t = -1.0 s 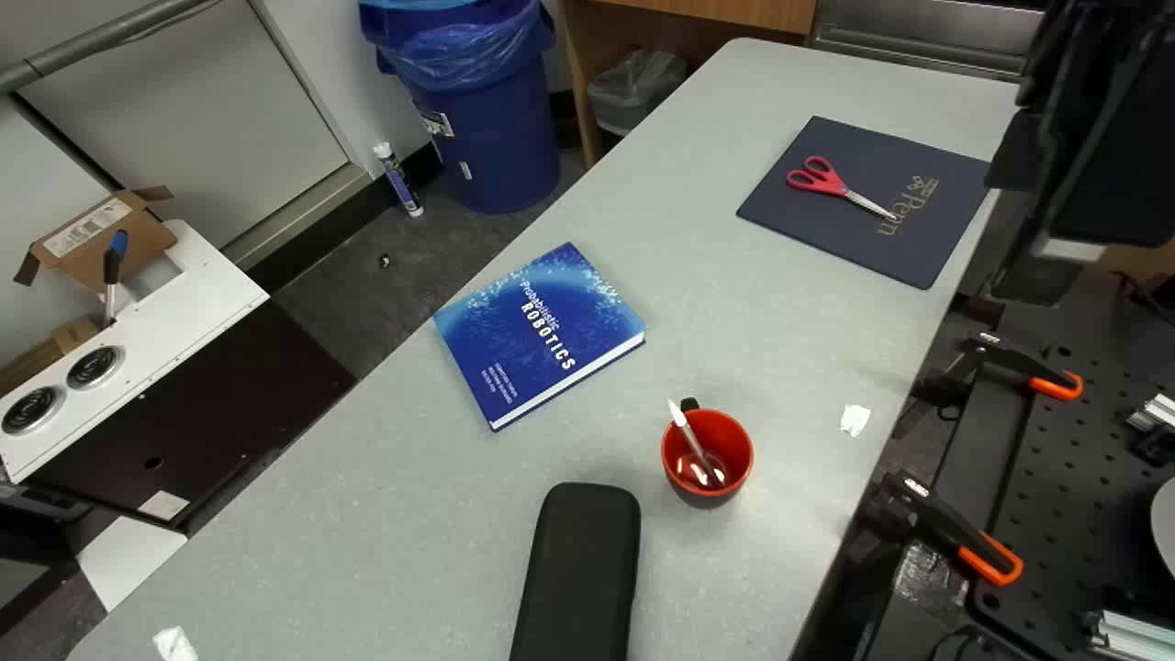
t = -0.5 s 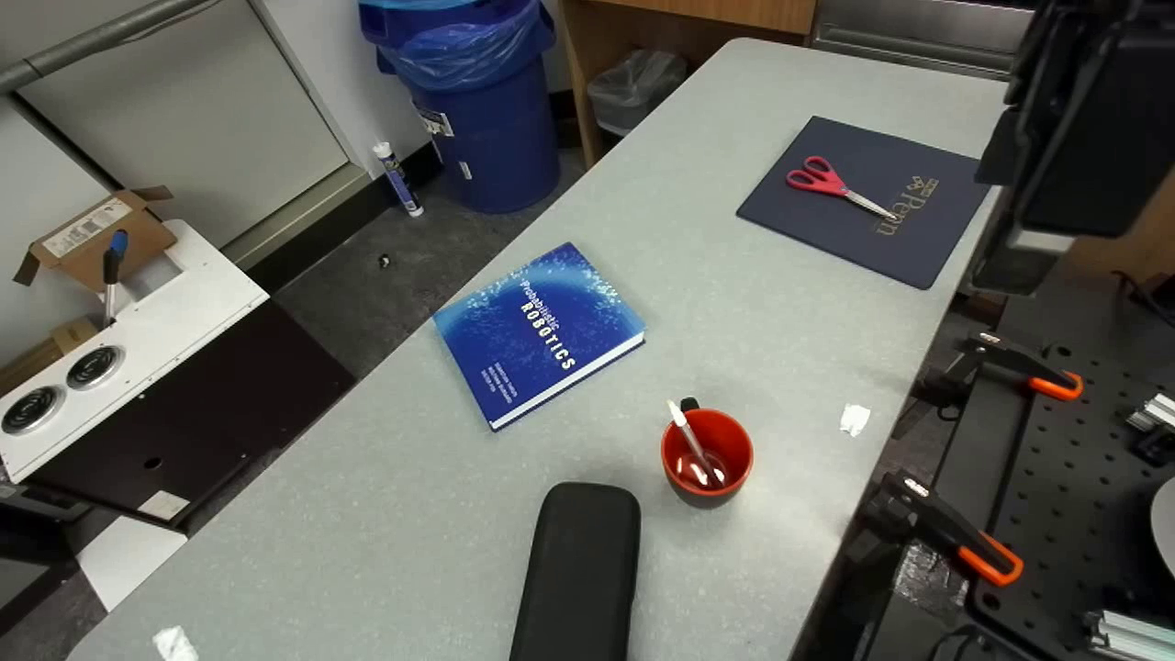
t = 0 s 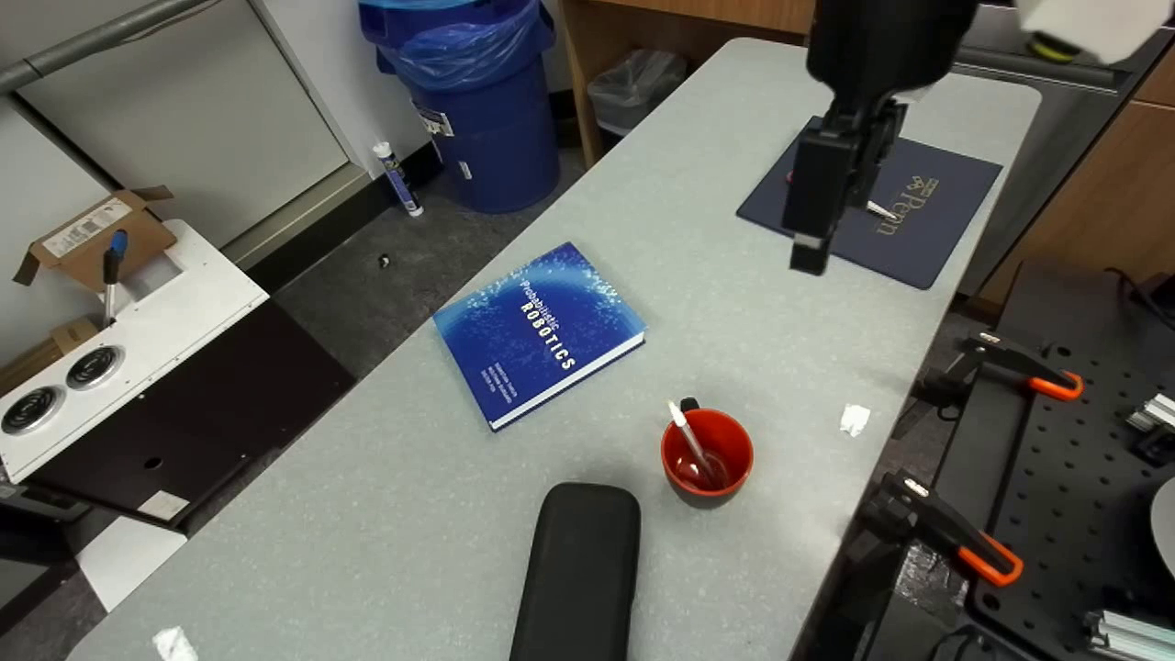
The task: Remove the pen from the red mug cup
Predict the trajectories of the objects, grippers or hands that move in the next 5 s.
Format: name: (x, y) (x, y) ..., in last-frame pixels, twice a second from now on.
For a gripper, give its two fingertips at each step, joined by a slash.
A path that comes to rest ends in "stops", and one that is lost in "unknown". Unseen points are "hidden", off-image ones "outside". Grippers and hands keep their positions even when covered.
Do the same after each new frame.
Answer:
white and grey pen: (692, 442) (692, 442) (692, 442) (692, 442) (692, 442) (692, 442) (692, 442) (692, 442) (693, 442) (700, 429) (714, 399)
black robot gripper: (806, 270)/(857, 204) (738, 304)/(789, 242) (671, 338)/(721, 280) (618, 374)/(666, 318) (622, 417)/(666, 356) (627, 457)/(667, 391) (639, 448)/(675, 396) (652, 439)/(683, 400) (664, 424)/(685, 403) (678, 395)/(687, 388) (695, 361)/(704, 353)

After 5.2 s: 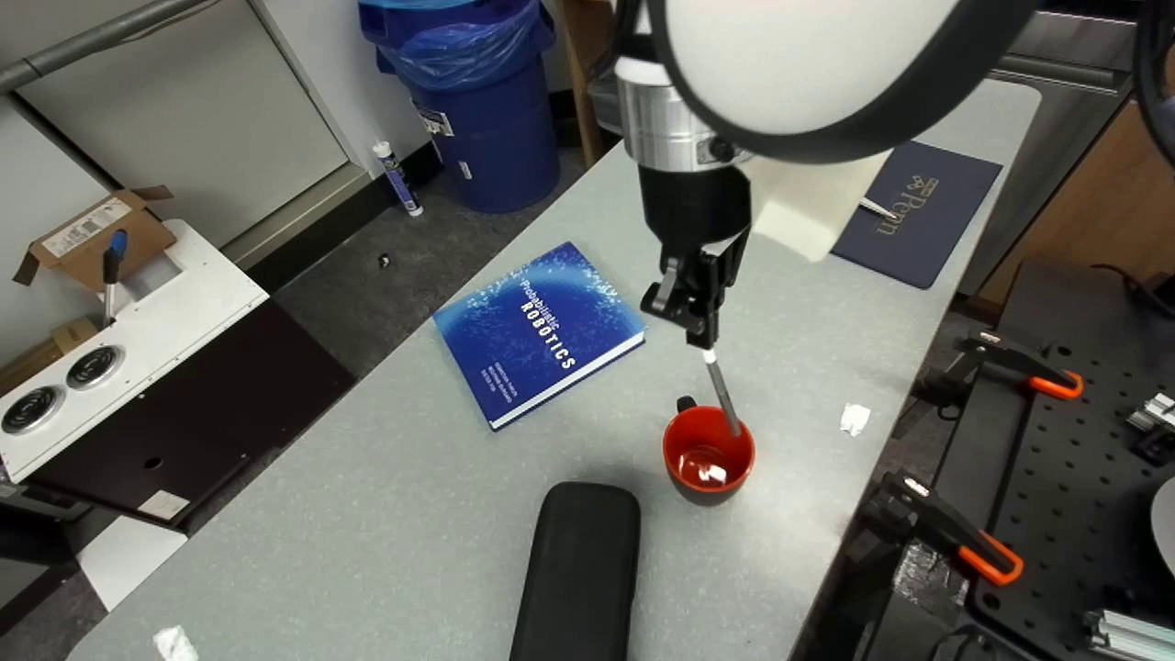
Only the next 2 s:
white and grey pen: (720, 387) (805, 334) (760, 330) (743, 349) (743, 350)
black robot gripper: (701, 347)/(711, 340) (790, 294)/(799, 287) (745, 297)/(755, 290) (703, 319)/(720, 303) (669, 326)/(712, 293)

